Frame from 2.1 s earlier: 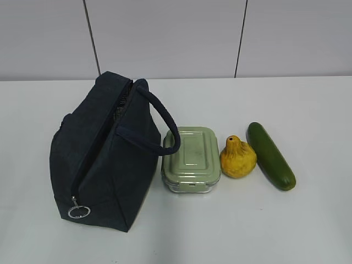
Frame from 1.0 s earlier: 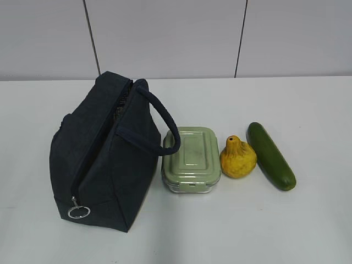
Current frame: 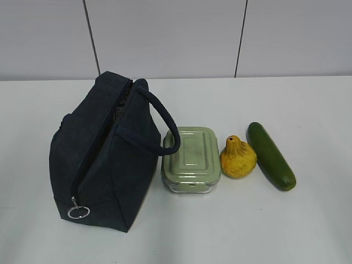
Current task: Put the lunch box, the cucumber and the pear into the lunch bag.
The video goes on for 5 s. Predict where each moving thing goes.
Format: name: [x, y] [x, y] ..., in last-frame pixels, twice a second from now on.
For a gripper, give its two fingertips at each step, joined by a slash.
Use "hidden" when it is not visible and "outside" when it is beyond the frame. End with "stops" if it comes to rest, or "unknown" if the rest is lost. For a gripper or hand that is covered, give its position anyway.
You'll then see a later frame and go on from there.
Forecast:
green cucumber: [271, 156] [271, 156] [271, 156] [271, 156] [271, 156] [272, 156] [279, 150] [283, 124] [255, 94] [192, 70] [124, 35]
robot's left gripper: outside outside [8, 119]/[25, 124] [19, 121]/[34, 126] [20, 120]/[36, 125] [21, 116]/[37, 121] [30, 120]/[46, 125] [50, 135]/[64, 141] [62, 146]/[68, 148] [68, 145]/[68, 145] [70, 141]/[70, 142]
robot's right gripper: outside [340, 142]/outside [274, 126]/[302, 121] [262, 125]/[286, 124] [251, 131]/[274, 130] [249, 146]/[270, 144] [259, 145]/[275, 143] [264, 110]/[281, 109] [239, 77]/[256, 79] [168, 50]/[185, 52] outside

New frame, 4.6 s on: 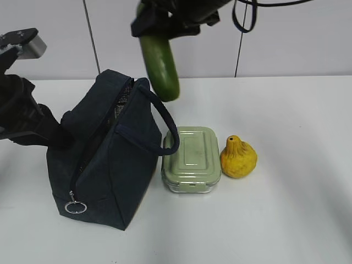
green cucumber: [158, 51] [110, 29] [108, 47] [111, 70] [113, 83] [113, 99] [112, 135] [109, 138] [105, 144] stops
robot's left gripper: [68, 144]/[68, 144] [70, 141]/[70, 141] [70, 140]/[71, 140] [71, 139]/[71, 139] [71, 138]/[71, 138] [71, 138]/[71, 138] [71, 138]/[71, 138] [70, 135]/[70, 135] stops
robot's right gripper: [135, 26]/[154, 31] outside [84, 22]/[103, 22] [95, 60]/[113, 57] [98, 79]/[114, 74] [96, 83]/[116, 76] [109, 60]/[130, 53] [175, 51]/[197, 45] [226, 120]/[247, 111] [229, 150]/[248, 141] [224, 149]/[243, 141]

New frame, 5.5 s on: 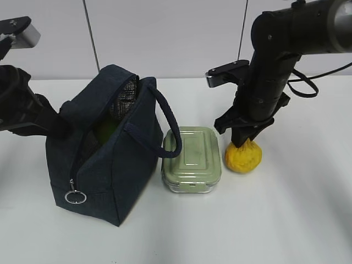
yellow pear: [243, 154] [199, 94] [137, 73] [123, 104] hidden hidden hidden hidden hidden hidden hidden
robot's right gripper: [238, 140]/[245, 137] [208, 63]/[215, 62] [127, 39]/[135, 37] [127, 92]/[134, 89] [136, 104]/[144, 99] [125, 84]/[149, 74] [207, 100]/[229, 101] [222, 127]/[239, 137] [211, 143]/[225, 156] [209, 145]/[223, 157] [207, 146]/[220, 159]

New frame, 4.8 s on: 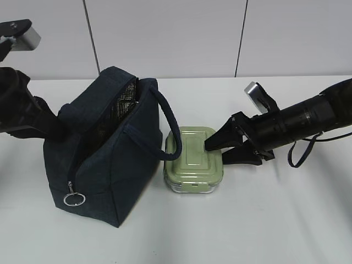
dark blue lunch bag: [104, 147] [103, 148] [103, 148] [103, 148] [103, 148] [103, 148] [104, 147] [104, 147] [110, 146] [116, 146] [116, 145]
green lunch box: [194, 160] [194, 160] [194, 160] [200, 133] [208, 99] [216, 65] [166, 56] [114, 51] [137, 90] [148, 112] [133, 121]
robot's left gripper: [65, 136]/[65, 136] [65, 136]/[65, 136] [64, 136]/[64, 136] [64, 136]/[64, 136] [64, 136]/[64, 136] [64, 136]/[64, 136] [64, 135]/[64, 135] [67, 132]/[67, 132] [67, 131]/[67, 131] stops
robot's right gripper: [208, 147]/[222, 159] [206, 143]/[218, 156] [203, 147]/[216, 160] [204, 154]/[211, 161] [230, 131]/[238, 137] [235, 58]/[243, 67] [167, 22]/[179, 32] [129, 43]/[144, 50] [146, 85]/[162, 87] [164, 104]/[179, 105] [146, 118]/[161, 120]

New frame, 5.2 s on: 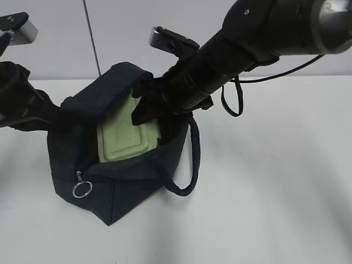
dark blue lunch bag: [116, 145] [115, 146] [114, 146] [119, 145] [129, 144] [142, 138] [162, 134] [163, 137] stops
green lunch box: [129, 123] [133, 130] [135, 133] [140, 132] [147, 131] [160, 127] [181, 127] [176, 128] stops
robot's left gripper: [68, 128]/[68, 128] [69, 128]/[69, 128] [69, 130]/[69, 130] [69, 130]/[69, 130] [73, 132]/[73, 132] [92, 137]/[92, 137] [107, 129]/[107, 129] [110, 128]/[125, 131] [91, 87]/[107, 95] [72, 125]/[89, 139] [67, 149]/[82, 165]
robot's right gripper: [137, 116]/[152, 118] [118, 89]/[144, 93] [151, 93]/[178, 92] [161, 115]/[185, 114] [177, 121]/[178, 121] [200, 105]/[201, 105] [228, 112]/[228, 112] [198, 96]/[222, 95] [198, 62]/[223, 61] [173, 135]/[194, 120] [176, 184]/[193, 166]

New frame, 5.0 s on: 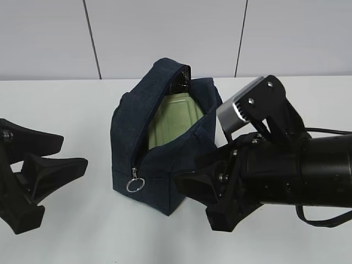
robot's right gripper: [176, 184]/[193, 166] [174, 186]/[190, 168] [169, 189]/[186, 174] [196, 191]/[214, 175] [160, 216]/[178, 192] [130, 224]/[148, 203] [128, 211]/[147, 195] [130, 199]/[152, 185] [116, 195]/[138, 180] [115, 198]/[137, 183] [121, 195]/[136, 184]

